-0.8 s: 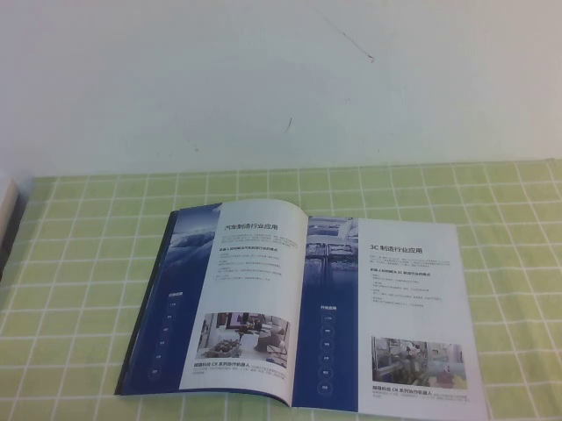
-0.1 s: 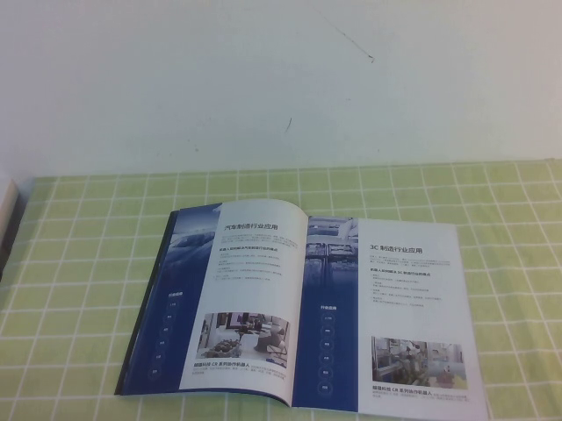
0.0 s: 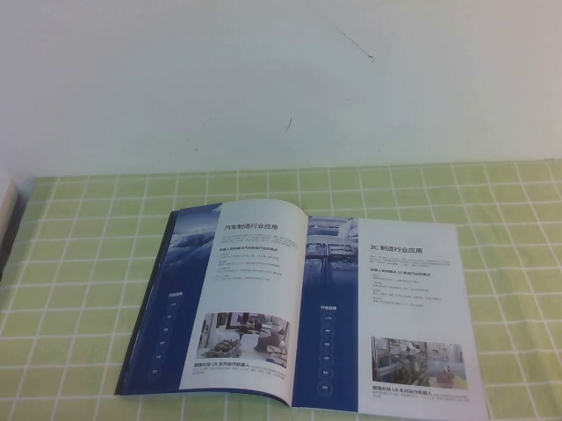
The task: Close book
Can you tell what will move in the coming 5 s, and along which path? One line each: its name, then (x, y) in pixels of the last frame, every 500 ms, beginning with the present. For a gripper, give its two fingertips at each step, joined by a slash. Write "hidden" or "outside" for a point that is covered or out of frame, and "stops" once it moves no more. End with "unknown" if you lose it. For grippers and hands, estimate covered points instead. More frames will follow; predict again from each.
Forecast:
dark blue book: (301, 310) (301, 310) (301, 310) (301, 310) (301, 310) (301, 310) (301, 310) (314, 308) (326, 305) (339, 302) (378, 303)
left gripper: outside outside outside outside outside outside (169, 268)/(167, 280) (193, 276)/(191, 289) (217, 285)/(214, 297) (241, 294)/(238, 306) (354, 273)/(350, 286)
right gripper: outside outside outside outside outside outside (474, 298)/(481, 314) (462, 319)/(470, 334) (449, 340)/(458, 355) (436, 361)/(447, 375) (439, 357)/(449, 371)

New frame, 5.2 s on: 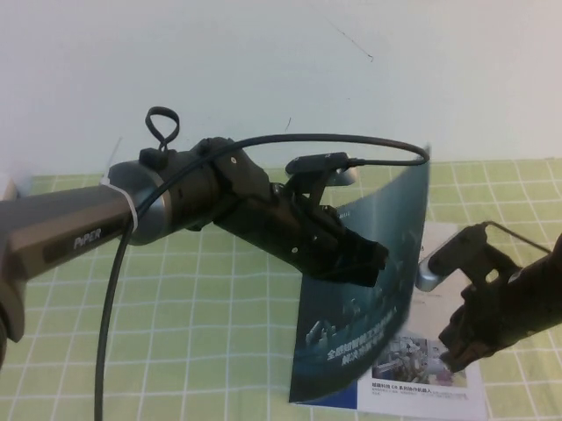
dark blue book: (383, 303) (387, 315) stops
left gripper: (386, 253)/(382, 267) (298, 222)/(291, 237) (117, 206)/(111, 227) (53, 293)/(65, 302) (55, 321)/(69, 330) (55, 316)/(69, 325) outside outside outside outside outside

